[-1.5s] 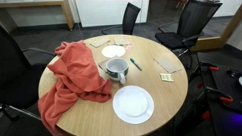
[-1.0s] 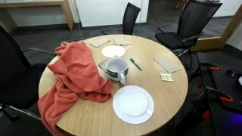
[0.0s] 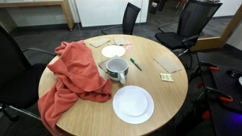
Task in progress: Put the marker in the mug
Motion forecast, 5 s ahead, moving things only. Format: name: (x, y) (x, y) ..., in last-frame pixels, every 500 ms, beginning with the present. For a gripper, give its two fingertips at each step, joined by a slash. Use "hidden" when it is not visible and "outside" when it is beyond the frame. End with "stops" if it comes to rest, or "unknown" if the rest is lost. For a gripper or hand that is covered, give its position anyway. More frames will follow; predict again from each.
green-capped marker: (136, 64) (136, 64) (136, 64) (136, 64) (136, 64) (136, 64) (136, 64) (136, 64) (136, 62) (136, 54) (135, 46)
gripper: (159, 11)/(152, 13) (153, 32)/(144, 35) (149, 44)/(138, 48) (147, 51)/(136, 54) (146, 56)/(136, 59) (140, 54)/(129, 57) (139, 56)/(129, 60) (136, 58)/(129, 61) (134, 61)/(132, 61) (133, 59)/(132, 60) (132, 45)/(131, 45)

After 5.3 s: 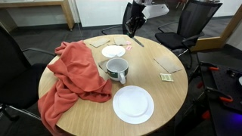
green-capped marker: (136, 40) (135, 38) (134, 37) (130, 40) (124, 41) (117, 44) (112, 48) (113, 50) (113, 54) (113, 57) (115, 69)
gripper: (132, 36)/(130, 37) (128, 31)/(127, 31) (129, 31)/(127, 32) (123, 36)/(122, 37) (119, 38)/(118, 39) (111, 40)/(112, 41) (107, 45)/(108, 46) (108, 47)/(108, 48) (108, 51)/(109, 53) (108, 56)/(109, 57) (106, 56)/(110, 60)

